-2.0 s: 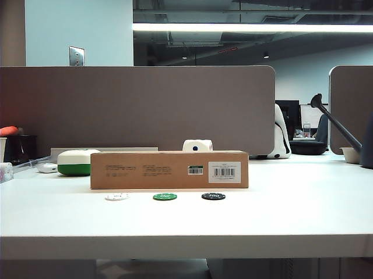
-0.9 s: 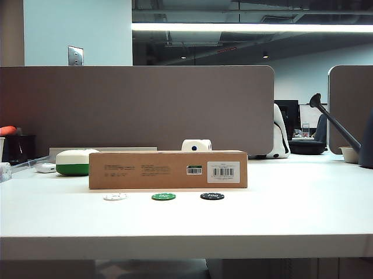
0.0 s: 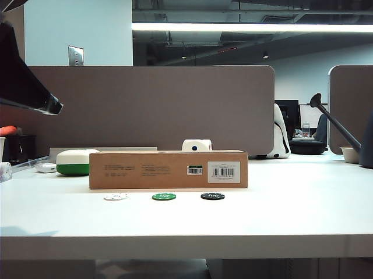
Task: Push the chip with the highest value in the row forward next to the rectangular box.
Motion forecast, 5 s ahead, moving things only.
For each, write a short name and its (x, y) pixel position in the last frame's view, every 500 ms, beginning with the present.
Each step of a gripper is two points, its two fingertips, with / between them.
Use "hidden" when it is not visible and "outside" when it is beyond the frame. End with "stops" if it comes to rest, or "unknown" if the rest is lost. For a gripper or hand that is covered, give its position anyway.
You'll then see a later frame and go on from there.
robot's left gripper: (59, 106)/(59, 106) (63, 88)/(63, 88) (61, 97)/(61, 97) (58, 103)/(58, 103) stops
robot's right gripper: outside outside (315, 96)/(315, 96) (236, 185)/(236, 185) (211, 190)/(211, 190) (212, 195)/(212, 195) (210, 200)/(210, 200) (209, 200)/(209, 200) (201, 202)/(201, 202) (215, 201)/(215, 201) (225, 198)/(225, 198)

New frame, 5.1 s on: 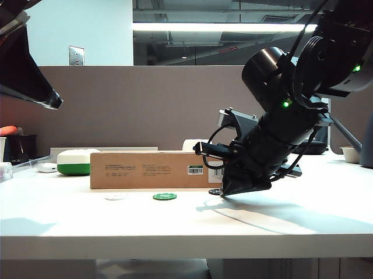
robot's left gripper: (59, 103)/(59, 103) (60, 103)/(60, 103) (59, 103)/(59, 103) (59, 103)/(59, 103) (57, 90)/(57, 90) (32, 83)/(32, 83) outside outside outside outside outside
robot's right gripper: (225, 197)/(225, 197) (223, 196)/(223, 196) (222, 194)/(222, 194) (224, 194)/(224, 194) (244, 164)/(244, 164) (244, 65)/(244, 65) outside outside outside stops

